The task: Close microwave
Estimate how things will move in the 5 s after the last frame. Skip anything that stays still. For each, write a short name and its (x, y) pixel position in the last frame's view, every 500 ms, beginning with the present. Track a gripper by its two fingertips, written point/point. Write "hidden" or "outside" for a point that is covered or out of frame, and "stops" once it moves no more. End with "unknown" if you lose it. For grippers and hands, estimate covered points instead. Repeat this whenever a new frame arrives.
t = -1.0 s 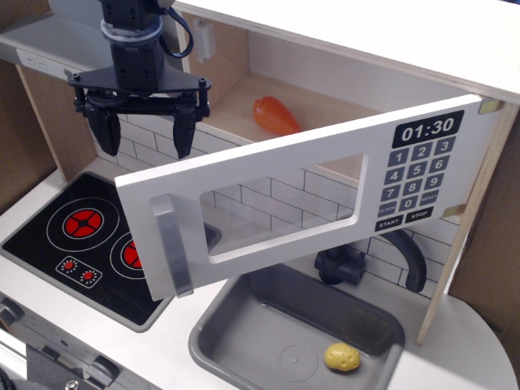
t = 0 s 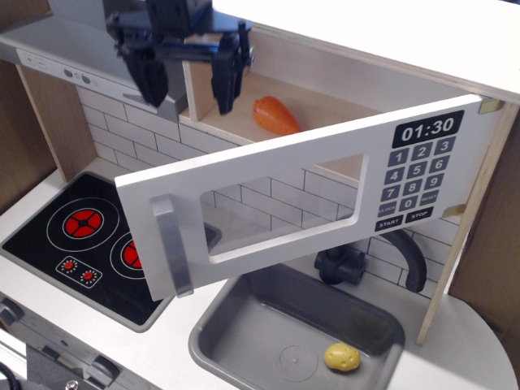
white microwave door: (309, 197) (309, 197) (309, 197) (307, 174) (308, 155) (308, 155) (308, 155) (315, 131) (325, 115) (328, 109) (330, 108)
black robot gripper: (155, 106)/(225, 113) (175, 119)/(240, 137) (191, 155)/(252, 185) (190, 122)/(255, 155) (179, 88)/(253, 111) (203, 183)/(280, 206) (216, 238)/(286, 255) (218, 185)/(282, 194) (229, 149)/(285, 162) (235, 140)/(289, 156) (237, 139)/(288, 157)

